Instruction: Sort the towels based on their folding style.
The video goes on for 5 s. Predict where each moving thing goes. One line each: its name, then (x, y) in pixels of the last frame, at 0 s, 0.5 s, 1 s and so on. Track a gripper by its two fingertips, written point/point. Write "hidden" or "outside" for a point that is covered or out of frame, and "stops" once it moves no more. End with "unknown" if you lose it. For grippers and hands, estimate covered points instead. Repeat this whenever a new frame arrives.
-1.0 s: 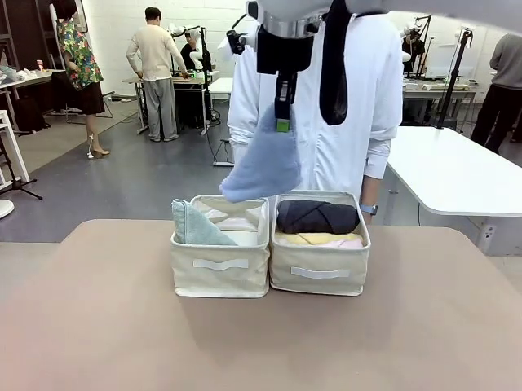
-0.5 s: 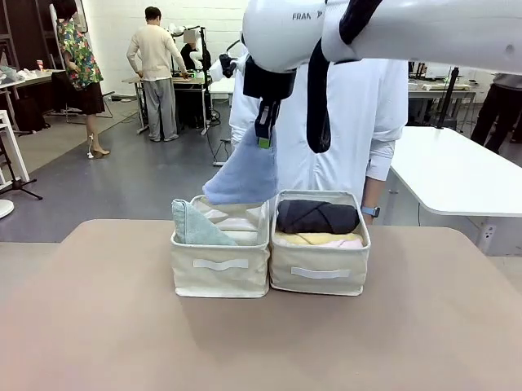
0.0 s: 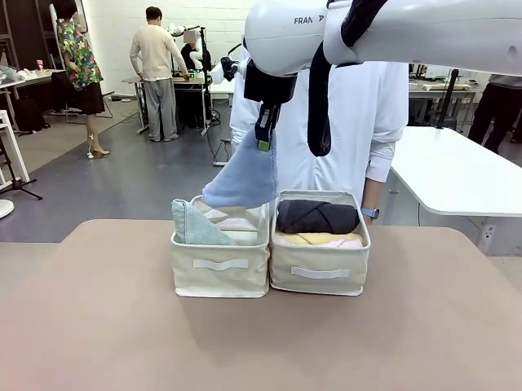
blue triangle-folded towel: (246, 175) (240, 177) (237, 192) (239, 215) (239, 226) (239, 233) stops
robot's right gripper: (266, 145)/(264, 149) (263, 147)/(261, 151) (258, 155)/(256, 158) (260, 184)/(258, 187) (257, 205)/(255, 208) (257, 213)/(255, 218) (260, 210)/(252, 224) (262, 206)/(252, 224) (279, 183)/(270, 200) (396, 137)/(383, 159) (458, 167)/(441, 187)

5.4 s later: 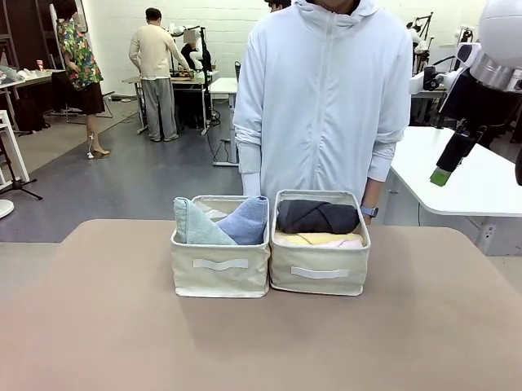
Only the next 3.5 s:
robot's right gripper: (453, 162)/(437, 182) (453, 162)/(437, 182) (459, 154)/(459, 165) (511, 148)/outside (514, 168)/outside outside outside outside

